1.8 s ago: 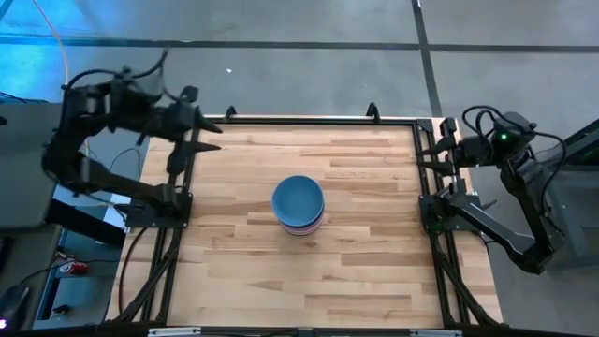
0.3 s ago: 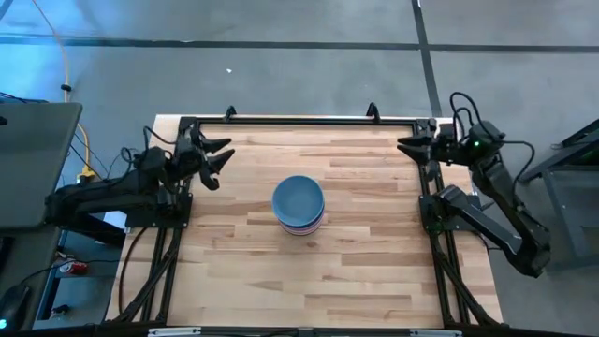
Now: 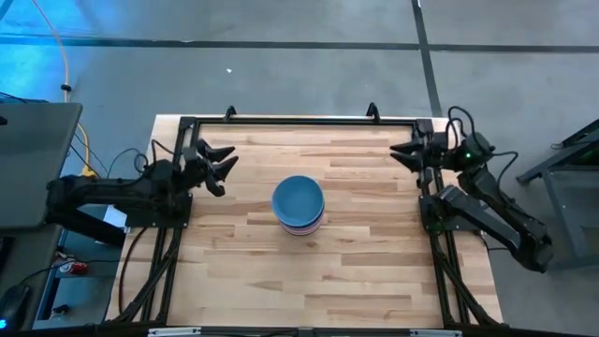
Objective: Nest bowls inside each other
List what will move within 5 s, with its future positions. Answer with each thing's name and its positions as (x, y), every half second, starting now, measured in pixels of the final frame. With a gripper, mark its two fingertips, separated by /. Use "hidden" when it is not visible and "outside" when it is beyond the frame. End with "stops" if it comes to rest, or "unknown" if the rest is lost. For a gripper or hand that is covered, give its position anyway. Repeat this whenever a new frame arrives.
robot's left gripper: (236, 148)/(239, 156) (247, 163)/(250, 173) (240, 170)/(243, 182) (233, 168)/(236, 180) (232, 171)/(234, 182) (228, 174)/(230, 186) (229, 180)/(230, 193) (226, 179)/(227, 191) (235, 186)/(236, 198) (236, 187)/(236, 199) (234, 175)/(236, 186)
robot's right gripper: (389, 152)/(389, 147) (378, 178)/(377, 172) (377, 189)/(375, 183) (378, 192)/(376, 186) (382, 192)/(381, 185) (382, 193)/(380, 187) (381, 193)/(379, 186) (380, 194)/(379, 187) (378, 196)/(376, 189) (379, 197)/(377, 191) (374, 181)/(374, 175)

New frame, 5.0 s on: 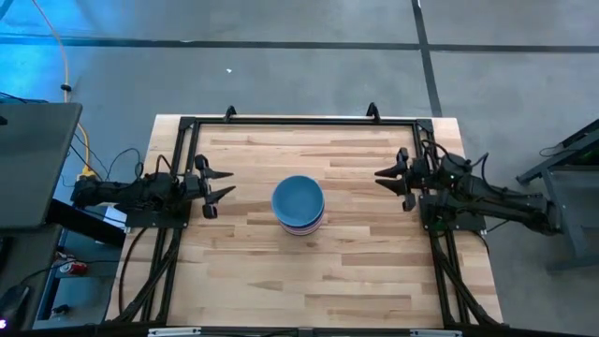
robot's left gripper: (234, 175)/(236, 186) (234, 175)/(236, 186) (235, 175)/(237, 187) (235, 175)/(237, 187) (235, 176)/(237, 187) (235, 176)/(237, 187) (235, 178)/(237, 190) (236, 189)/(235, 200) stops
robot's right gripper: (374, 181)/(374, 175) (369, 183)/(369, 178) (382, 180)/(382, 173) (400, 182)/(400, 175) (396, 172)/(396, 166) (388, 181)/(388, 174) (381, 184)/(382, 178) (377, 198)/(376, 192) (376, 202)/(375, 196) (378, 210)/(377, 204) (376, 199)/(375, 193)

